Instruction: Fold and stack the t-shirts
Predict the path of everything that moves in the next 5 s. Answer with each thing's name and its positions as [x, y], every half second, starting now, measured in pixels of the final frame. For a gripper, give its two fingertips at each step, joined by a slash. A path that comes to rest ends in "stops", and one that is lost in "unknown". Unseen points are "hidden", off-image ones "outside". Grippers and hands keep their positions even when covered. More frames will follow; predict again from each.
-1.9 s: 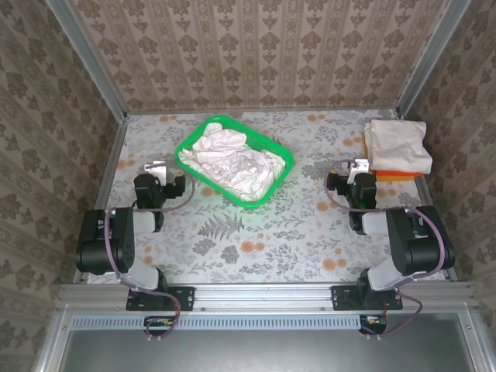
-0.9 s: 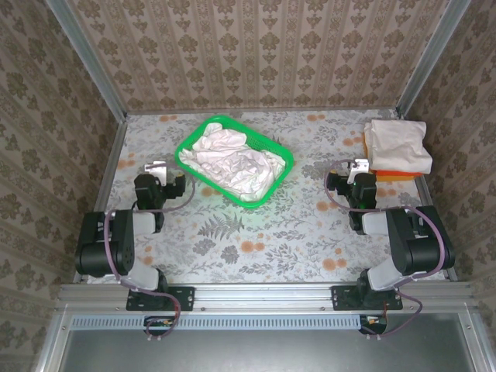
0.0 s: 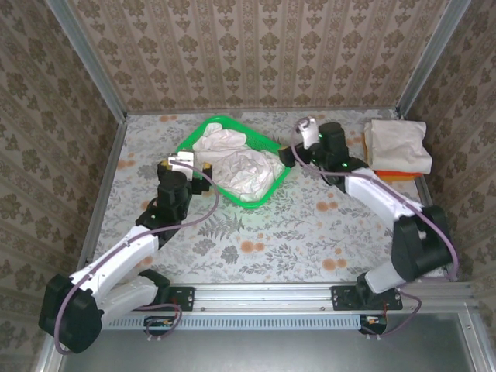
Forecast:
green plastic basket: [234, 161] [234, 161] [229, 164] [215, 160] [212, 160] [208, 160] [187, 158] [165, 156] [150, 145] [140, 135] [140, 133]
white t-shirt with red print: [234, 164] [234, 164] [228, 166] [215, 162] [212, 162] [208, 162] [188, 159] [168, 157] [152, 146] [141, 135] [143, 133]
crumpled white t-shirts: [231, 160] [231, 160] [226, 163] [213, 159] [210, 159] [207, 159] [187, 156] [166, 154] [152, 144] [141, 134] [143, 132]
robot's left gripper: [172, 161]/[203, 164] [167, 175]/[198, 176] [163, 181]/[194, 180] [159, 183]/[188, 176] [175, 168]/[203, 159] [230, 147]/[255, 147] [240, 158]/[241, 158] [208, 157]/[210, 157] [179, 149]/[181, 149] [174, 134]/[176, 134] [172, 132]/[184, 131]
robot's right gripper: [283, 149]/[307, 137] [267, 152]/[283, 146] [266, 160]/[273, 158] [251, 172]/[256, 172] [249, 171]/[268, 169] [269, 190]/[289, 177] [267, 193]/[287, 179] [253, 191]/[271, 174] [229, 184]/[245, 164] [227, 186]/[242, 166] [227, 188]/[242, 168]

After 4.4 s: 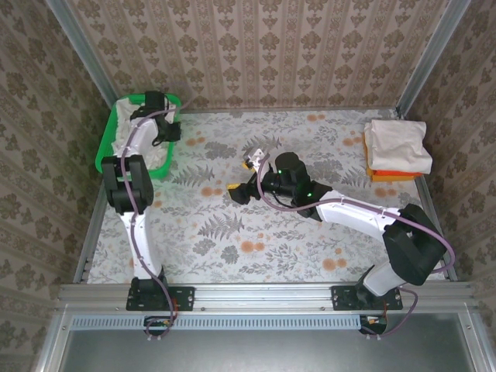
white t-shirt with red print: [141, 136] [143, 133] [144, 131] [146, 129] [146, 129] [143, 125] [157, 100] [214, 135] [241, 169] [247, 175] [247, 173]
robot's left gripper: [174, 137]/[176, 137] [171, 131]/[180, 131] [145, 116]/[173, 114] [124, 146]/[147, 137] [143, 148]/[144, 147] [125, 106]/[125, 105] [126, 28]/[127, 28] [199, 51]/[199, 51] [237, 132]/[262, 134] [204, 186]/[231, 184] [212, 208]/[235, 205]
robot's right gripper: [227, 186]/[242, 166] [227, 187]/[243, 167] [226, 189]/[241, 169] [226, 190]/[241, 169] [226, 191]/[241, 170] [226, 191]/[241, 170] [226, 192]/[240, 171] [229, 197]/[244, 176] [250, 201]/[268, 181] [273, 177]/[294, 180] [274, 176]/[284, 180]

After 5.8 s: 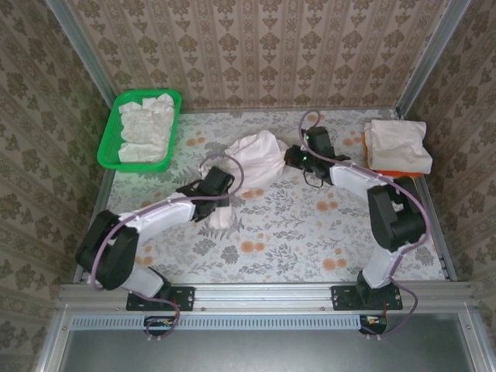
white t-shirt with red print: [246, 168] [264, 145] [271, 145] [263, 107] [257, 162] [248, 174] [246, 174] [254, 169] [256, 169] stops
robot's left gripper: [215, 194]/[216, 194] [184, 127]/[184, 127] [176, 100]/[177, 100] [156, 62]/[156, 62] [174, 181]/[183, 181] [150, 193]/[178, 183] [143, 208]/[166, 191] [147, 208]/[171, 191] [170, 209]/[192, 198] [176, 209]/[193, 201] [186, 207]/[197, 202]
robot's right gripper: [287, 156]/[287, 156] [320, 99]/[320, 99] [314, 92]/[314, 91] [308, 57]/[309, 57] [298, 158]/[320, 158] [301, 203]/[316, 209] [296, 216]/[301, 218] [329, 184]/[329, 184] [335, 194]/[335, 194] stops

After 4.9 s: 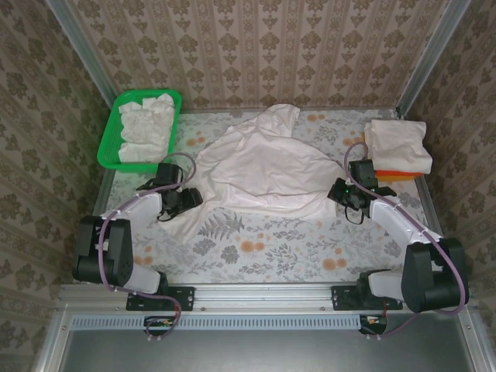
white t-shirt with red print: [257, 170] [260, 169] [265, 170] [266, 163] [267, 156] [271, 160] [261, 138] [258, 131] [259, 139] [263, 169] [263, 170]
robot's left gripper: [183, 208]/[198, 201] [201, 208]/[202, 208] [182, 215]/[199, 202] [202, 212]/[212, 206] [200, 186]/[200, 185] [158, 147]/[159, 147] [165, 113]/[165, 113] [131, 32]/[132, 32] [168, 146]/[169, 146] [180, 195]/[180, 195] [180, 199]/[181, 199]
robot's right gripper: [334, 192]/[334, 193] [338, 182]/[339, 182] [345, 180]/[345, 180] [346, 194]/[346, 194] [352, 173]/[353, 173] [385, 132]/[385, 132] [359, 103]/[360, 103] [379, 30]/[379, 30] [357, 141]/[357, 141] [338, 185]/[348, 194] [333, 204]/[348, 215]

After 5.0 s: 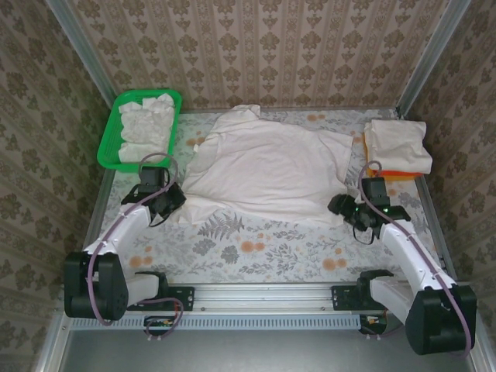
white t-shirt with red print: [263, 170] [263, 170] [254, 153] [260, 159] [253, 137] [247, 74] [252, 82] [258, 170] [260, 186] [257, 194] [257, 194]
robot's left gripper: [180, 199]/[181, 199] [180, 199]/[180, 199] [156, 160]/[157, 159] [101, 101]/[102, 101] [139, 79]/[139, 79] [138, 14]/[138, 14] [138, 82]/[138, 82] [168, 188]/[168, 187] [163, 211]/[163, 210] [145, 218]/[157, 207] [180, 183]/[204, 173]
robot's right gripper: [333, 206]/[348, 216] [334, 220]/[341, 226] [359, 157]/[359, 157] [398, 104]/[398, 104] [357, 91]/[358, 91] [363, 29]/[363, 29] [367, 80]/[368, 80] [339, 212]/[339, 212] [332, 248]/[332, 248] [326, 237]/[337, 251] [322, 193]/[335, 203]

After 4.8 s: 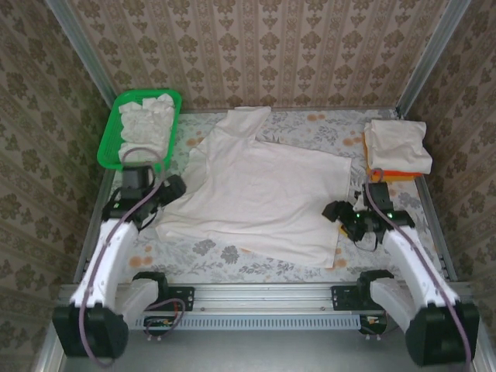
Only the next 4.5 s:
white t-shirt with red print: [257, 194] [257, 194] [260, 188] [270, 178] [270, 173] stops
robot's left gripper: [155, 198]/[179, 185] [195, 160]/[217, 151] [200, 162]/[219, 150] [200, 162]/[220, 150] [201, 152]/[221, 140] [187, 160]/[212, 151] [172, 221]/[185, 210] [184, 230]/[187, 227] [196, 228]/[196, 228] [195, 252]/[202, 241]
robot's right gripper: [324, 216]/[338, 228] [320, 173]/[332, 181] [322, 153]/[334, 161] [325, 133]/[336, 141] [317, 121]/[329, 129] [308, 128]/[323, 133] [280, 174]/[295, 174] [279, 175]/[295, 174] [267, 183]/[283, 181] [250, 182]/[265, 179]

